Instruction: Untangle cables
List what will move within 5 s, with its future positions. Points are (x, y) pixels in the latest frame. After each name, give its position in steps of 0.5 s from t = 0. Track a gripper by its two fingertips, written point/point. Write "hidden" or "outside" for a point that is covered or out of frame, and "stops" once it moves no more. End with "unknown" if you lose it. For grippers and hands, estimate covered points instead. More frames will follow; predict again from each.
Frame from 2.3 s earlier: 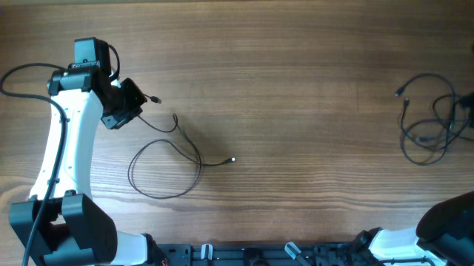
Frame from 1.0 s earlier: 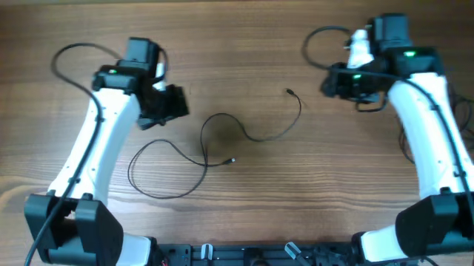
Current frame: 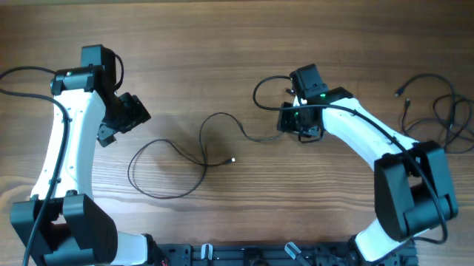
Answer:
thin black USB cable: (203, 151) (218, 157) (318, 129) (363, 122) (363, 122) (363, 122) (364, 124) (379, 117) (395, 111) (406, 111) (408, 113)
robot's left gripper: (116, 138)/(142, 122) (116, 138)/(142, 122) (116, 138)/(142, 122) (116, 138)/(142, 122) (115, 138)/(143, 121) (139, 126)/(169, 113) (154, 134)/(185, 124) stops
robot's right gripper: (279, 125)/(291, 128) (335, 114)/(335, 114) outside (426, 73)/(443, 88) (308, 94)/(329, 93) (274, 127)/(293, 120) (281, 135)/(287, 133) (317, 107)/(318, 107) (468, 75)/(469, 76) outside (445, 86)/(461, 107)

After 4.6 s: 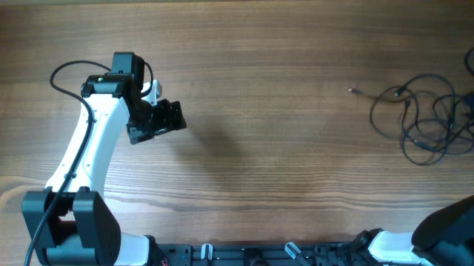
robot's left gripper: (155, 135)/(185, 126) (155, 134)/(185, 125) (148, 127)/(183, 117) (137, 150)/(173, 139) (141, 159)/(176, 148) (128, 155)/(166, 146) (129, 163)/(166, 154) stops
robot's right gripper: (472, 95)/outside (427, 82)/(446, 101) (315, 87)/(348, 87) (301, 114)/(336, 113) (318, 124)/(357, 119) (331, 139)/(373, 134) (327, 136)/(368, 132) (329, 140)/(371, 135) (338, 142)/(383, 133) (353, 132)/(399, 129) (352, 129)/(398, 126)

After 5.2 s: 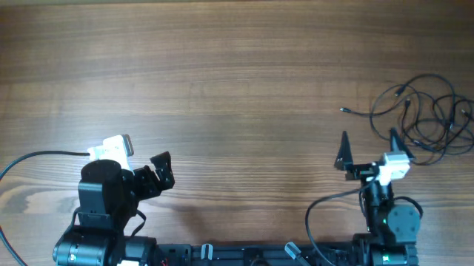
robot's left gripper: (129, 164)/(167, 154) (129, 164)/(167, 154) (129, 164)/(167, 154) (129, 164)/(167, 154) (122, 168)/(159, 156) (124, 148)/(158, 142) (120, 136)/(156, 133) (131, 141)/(168, 141) stops

